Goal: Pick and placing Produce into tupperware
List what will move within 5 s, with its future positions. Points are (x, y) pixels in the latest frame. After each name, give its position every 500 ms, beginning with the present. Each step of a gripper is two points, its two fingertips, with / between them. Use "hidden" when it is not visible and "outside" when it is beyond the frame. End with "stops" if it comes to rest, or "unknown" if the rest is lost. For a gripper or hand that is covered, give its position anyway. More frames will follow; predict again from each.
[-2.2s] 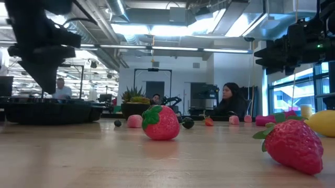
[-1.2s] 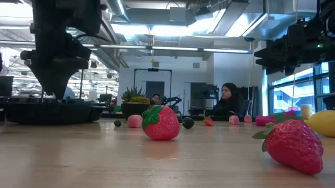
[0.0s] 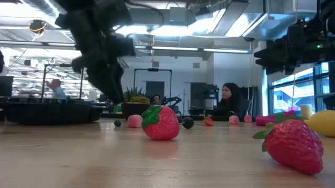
small dark blueberry: (118, 123) (118, 123) (118, 123) (118, 123) (118, 123) (118, 123) (118, 123) (112, 116) (86, 86) (58, 85) hidden
robot's left gripper: (123, 102)/(119, 104) (123, 110)/(119, 112) (120, 124)/(115, 128) (120, 125)/(115, 129) (119, 125)/(115, 129) (119, 125)/(115, 129) (118, 126)/(115, 129) (115, 125)/(114, 126) (80, 84)/(80, 84) (63, 87)/(63, 87) (118, 74)/(119, 71)

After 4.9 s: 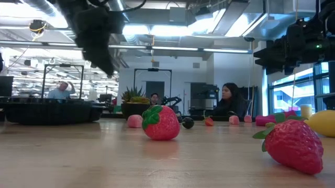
pink fruit chunk: (135, 121) (135, 121) (135, 121) (135, 121) (126, 116) (105, 103) (83, 90) (76, 96) hidden hidden hidden
robot's left gripper: (112, 75)/(113, 73) (142, 86)/(145, 83) (139, 110)/(138, 110) (136, 124)/(134, 127) (135, 125)/(134, 126) (108, 79)/(109, 80) (80, 87)/(84, 87) (74, 98)/(80, 99) (74, 95)/(84, 99) (135, 67)/(141, 64) (154, 55)/(154, 42)

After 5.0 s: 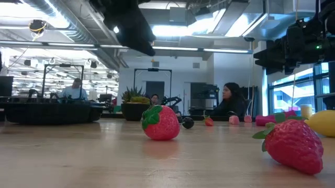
round red toy strawberry: (161, 123) (161, 123) (161, 123) (161, 123) (161, 123) (161, 122) (141, 109) (107, 87) (81, 73) (80, 94) (79, 96)
robot's left gripper: (154, 55)/(154, 42) (171, 73)/(171, 55) (172, 80)/(180, 69) (170, 104)/(180, 103) (168, 124)/(179, 131) (163, 130)/(168, 135) (163, 98)/(168, 100) (97, 60)/(106, 58) (76, 77)/(86, 79) (75, 97)/(85, 101) (74, 99)/(84, 104)

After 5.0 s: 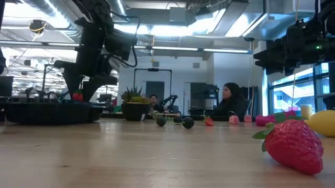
large leafy red strawberry: (292, 145) (292, 145) (292, 145) (292, 145) (292, 145) (292, 145) (292, 145) (292, 145) (295, 145) (304, 144) (312, 144)
robot's left gripper: (74, 99)/(84, 104) (72, 96)/(87, 103) (139, 67)/(148, 65) (203, 29)/(207, 11) (237, 55)/(245, 39) (189, 61)/(191, 53) (154, 52)/(152, 43) (150, 50)/(144, 40) (148, 56)/(142, 49) (145, 62)/(136, 54) (145, 62)/(135, 55)
robot's right gripper: (253, 58)/(254, 63) (253, 58)/(254, 63) (253, 58)/(254, 63) (253, 57)/(254, 62) (253, 57)/(254, 63) (267, 28)/(257, 40) (248, 37)/(240, 43) (231, 50)/(221, 57) (274, 62)/(238, 67) outside/(278, 100) outside/(271, 152)

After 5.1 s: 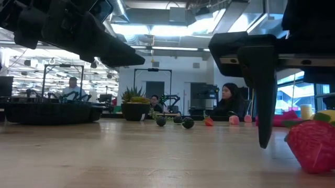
large leafy red strawberry: (314, 144) (311, 142) (284, 136) (184, 65) (164, 55) (158, 46) (157, 44) (157, 44) (150, 45) (123, 56) (92, 84)
robot's left gripper: (145, 62)/(135, 55) (145, 62)/(135, 55) (145, 62)/(135, 54) (144, 60)/(134, 55) (151, 51)/(147, 56) (160, 40)/(156, 44) (160, 40)/(157, 44) (159, 41)/(158, 44) (157, 44)/(158, 47) (129, 53)/(131, 57) (89, 88)/(94, 88)
robot's right gripper: outside/(269, 152) outside/(279, 158) (302, 159)/(263, 148) (184, 63)/(179, 71) (159, 50)/(158, 60) (151, 40)/(150, 51) (149, 37)/(149, 49) (149, 37)/(149, 49) (156, 39)/(156, 60) (175, 60)/(175, 78) (171, 62)/(172, 79)

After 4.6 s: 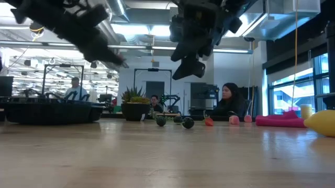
large leafy red strawberry: (116, 59) (85, 91) hidden hidden hidden hidden hidden hidden hidden hidden hidden
dark round cherry: (161, 121) (161, 121) (161, 121) (161, 121) (161, 121) (161, 121) (160, 119) (150, 107) (132, 81) (121, 65) (121, 65)
robot's left gripper: (119, 59)/(122, 62) (87, 92)/(93, 92) (86, 95)/(93, 95) (97, 89)/(101, 89) (115, 73)/(116, 70) (115, 73)/(115, 69) (115, 73)/(115, 69) (115, 71)/(114, 70) (116, 69)/(110, 74) (121, 67)/(118, 71) (122, 65)/(118, 70)
robot's right gripper: (175, 61)/(175, 79) (171, 62)/(172, 79) (171, 67)/(171, 80) (170, 76)/(167, 85) (160, 112)/(160, 111) (162, 126)/(161, 123) (161, 129)/(161, 128) (144, 108)/(145, 109) (121, 65)/(121, 70) stops

